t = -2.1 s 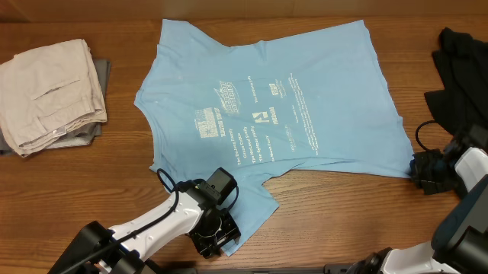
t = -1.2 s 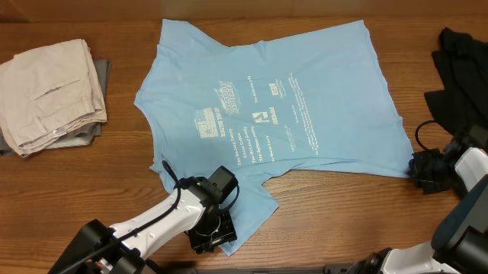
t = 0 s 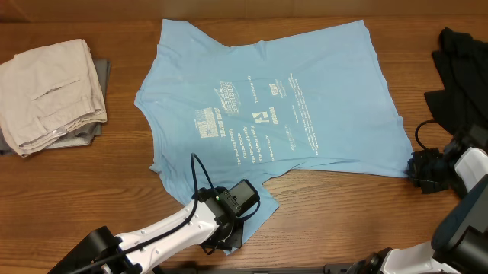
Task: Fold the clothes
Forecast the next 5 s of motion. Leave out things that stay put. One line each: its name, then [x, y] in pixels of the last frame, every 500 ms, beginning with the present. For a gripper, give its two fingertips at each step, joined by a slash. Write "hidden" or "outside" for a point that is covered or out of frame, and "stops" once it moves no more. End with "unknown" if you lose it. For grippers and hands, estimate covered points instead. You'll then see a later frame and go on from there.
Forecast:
light blue t-shirt: [263, 116] [262, 117] [265, 121] [272, 127] [276, 127] [277, 124] [276, 116] [275, 107] stops
robot's left gripper: [223, 242]/[224, 243] [214, 243]/[214, 243] [186, 236]/[186, 236] [181, 235]/[181, 235] [174, 242]/[174, 242] [170, 199]/[170, 199] [168, 162]/[168, 162] [158, 129]/[158, 129] [167, 126]/[167, 126] [169, 126]/[169, 126] [160, 116]/[171, 113]
robot's right gripper: [408, 171]/[410, 178] [408, 181]/[408, 181] [421, 175]/[421, 175] [433, 168]/[433, 168] [441, 170]/[441, 170] [432, 153]/[432, 153] [429, 130]/[429, 131] [418, 117]/[418, 117] [404, 107]/[404, 107] [391, 99]/[392, 100] [388, 85]/[401, 100]

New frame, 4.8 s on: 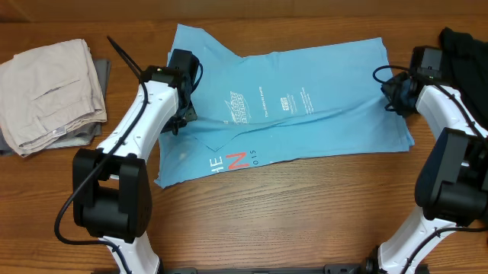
light blue t-shirt: [275, 106] [275, 106] [275, 106] [275, 106] [275, 108] [276, 116] stops
robot's left gripper: [168, 124]/[170, 124] [151, 98]/[177, 91] [188, 131]/[188, 131] [197, 165]/[197, 165] [192, 171]/[192, 171] [180, 177]/[180, 177] [177, 177]/[177, 177] [157, 104]/[168, 99] [90, 99]/[126, 76] [85, 101]/[120, 77] [85, 101]/[120, 77]
robot's right gripper: [388, 88]/[398, 101] [397, 96]/[409, 108] [393, 131]/[393, 131] [388, 136]/[388, 136] [388, 139]/[388, 139] [395, 160]/[395, 160] [397, 168]/[397, 168] [354, 107]/[359, 110] [235, 126]/[263, 113] [208, 130]/[216, 122] [215, 149]/[220, 143]

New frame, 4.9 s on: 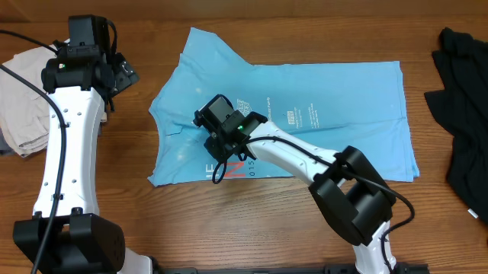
robot's right gripper: [214, 148]/[220, 142] [212, 153]/[219, 147] [208, 152]/[219, 144] [210, 155]/[220, 147] [213, 153]/[219, 148] [213, 145]/[213, 145] [220, 113]/[220, 113] [219, 101]/[222, 99] [225, 99]/[241, 92] [338, 55]/[368, 60] [394, 55]/[417, 65]

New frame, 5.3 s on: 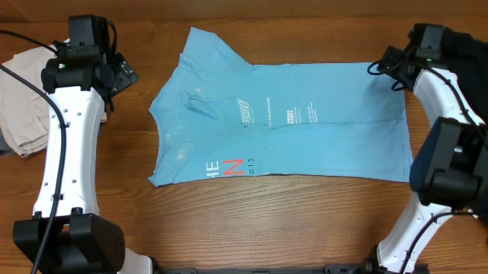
robot's left gripper: [84, 102]/[120, 77] [84, 102]/[120, 77] [84, 102]/[120, 77] [84, 102]/[120, 77] [84, 102]/[120, 77] [84, 102]/[120, 77] [85, 99]/[120, 75] [119, 72]/[147, 56] [185, 55]/[209, 50] [179, 49]/[197, 46] [177, 36]/[195, 34]
robot's right gripper: [385, 63]/[407, 72] [382, 68]/[403, 76] [384, 65]/[405, 73] [389, 69]/[409, 77] [388, 71]/[404, 76] [392, 73]/[396, 74] stops

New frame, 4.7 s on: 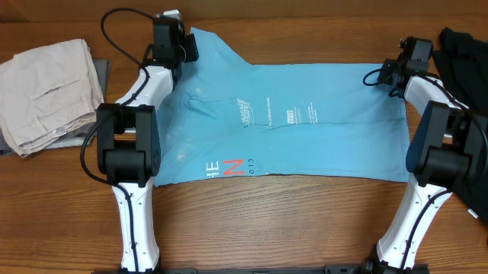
robot's left gripper: [175, 41]/[192, 38] [178, 38]/[196, 37] [181, 28]/[197, 27] [185, 41]/[197, 40] [189, 42]/[196, 41] [193, 43]/[193, 43] [191, 47]/[191, 47] [190, 43]/[190, 43] [190, 43]/[190, 43] [190, 44]/[190, 44] [185, 42]/[185, 42]
robot's right gripper: [392, 73]/[395, 74] [392, 73]/[395, 74] [392, 73]/[395, 74] [392, 73]/[395, 74] [392, 73]/[393, 73] [393, 72]/[393, 72] [393, 69]/[393, 69] [388, 63]/[400, 66] [387, 62]/[400, 66] [393, 65]/[393, 65] [393, 68]/[393, 68]

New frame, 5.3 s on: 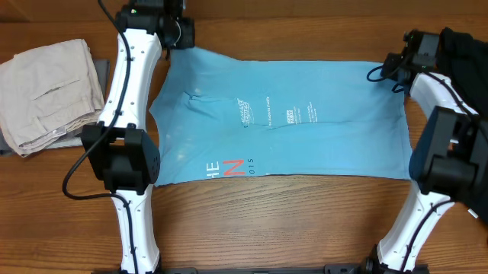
light blue t-shirt: [278, 118] [282, 126] [281, 136] [281, 142] stops
robot's left gripper: [184, 43]/[184, 43] [178, 77]/[178, 77] [166, 90]/[167, 90] [178, 128]/[178, 128] [176, 141]/[176, 141] [171, 143]/[171, 143] [172, 153]/[172, 153] [171, 163]/[176, 162] [166, 126]/[177, 125] [195, 127]/[196, 127] [200, 159]/[200, 159]
robot's right gripper: [396, 65]/[396, 65] [408, 80]/[408, 80] [406, 95]/[406, 95] [411, 111]/[411, 111] [416, 126]/[416, 126] [416, 130]/[416, 130] [412, 137]/[412, 137] [409, 141]/[412, 143] [399, 125]/[431, 143] [373, 123]/[373, 123] [335, 143]/[335, 143]

